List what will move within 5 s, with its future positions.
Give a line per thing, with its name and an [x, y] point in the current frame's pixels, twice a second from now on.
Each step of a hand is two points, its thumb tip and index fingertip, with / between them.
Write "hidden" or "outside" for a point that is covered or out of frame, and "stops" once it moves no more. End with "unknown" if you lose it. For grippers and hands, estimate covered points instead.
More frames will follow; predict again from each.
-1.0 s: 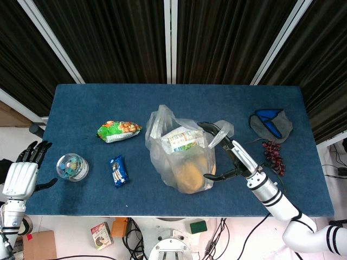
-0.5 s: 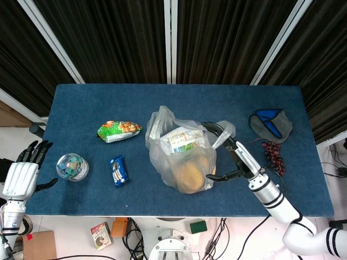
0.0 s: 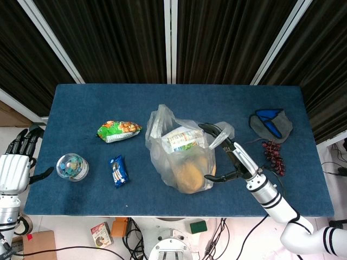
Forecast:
left robot hand: [53, 168]/[40, 128] [83, 139]/[65, 95] [131, 140]/[125, 88] [159, 137]/[161, 84] [173, 132]/[175, 79] [174, 126]/[178, 70] [175, 125]/[184, 67] [175, 116]/[181, 60] [179, 115]/[186, 61] [183, 118]/[192, 63] [183, 116]/[193, 62]
right robot hand: [204, 176]/[198, 125] [202, 174]/[194, 125] [203, 172]/[196, 124] [201, 171]/[195, 123] [197, 170]/[189, 123] [186, 170]/[179, 123] [175, 167]/[171, 119] [170, 168]/[166, 123] [162, 166]/[159, 124] [156, 168]/[152, 126] [153, 171]/[142, 131]

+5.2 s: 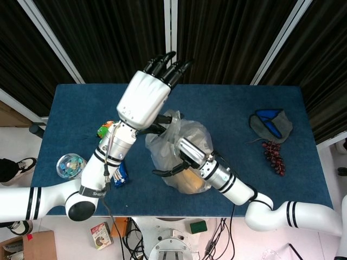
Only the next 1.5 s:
left robot hand: [183, 115]/[193, 61] [170, 113]/[176, 56] [158, 115]/[165, 62] [139, 113]/[144, 63]
right robot hand: [152, 172]/[138, 133] [155, 168]/[146, 153] [160, 163]/[154, 155] [164, 156]/[159, 149]

